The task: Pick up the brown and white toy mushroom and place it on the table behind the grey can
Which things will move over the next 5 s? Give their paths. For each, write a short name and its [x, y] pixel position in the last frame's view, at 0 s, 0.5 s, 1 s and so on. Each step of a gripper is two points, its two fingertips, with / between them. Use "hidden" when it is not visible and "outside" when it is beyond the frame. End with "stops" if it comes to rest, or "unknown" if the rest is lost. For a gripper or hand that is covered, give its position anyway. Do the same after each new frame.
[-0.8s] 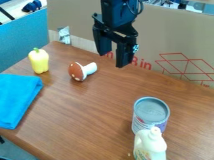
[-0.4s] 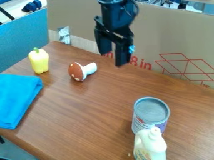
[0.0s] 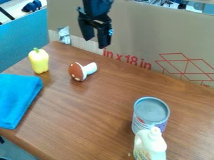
brown and white toy mushroom: [82, 71] [82, 71] [81, 71] [79, 71] [78, 70] [79, 58] [113, 64] [142, 78] [158, 88] [161, 91] [162, 96]
black robot gripper: [90, 39]/[103, 47] [85, 46]/[97, 53] [80, 61]/[90, 67] [78, 72]/[87, 77] [78, 73]/[86, 78] [79, 59]/[87, 64] [112, 65]/[122, 69] [142, 80]/[152, 84] [157, 91]/[168, 94] [159, 94]/[172, 99] [159, 94]/[175, 99]

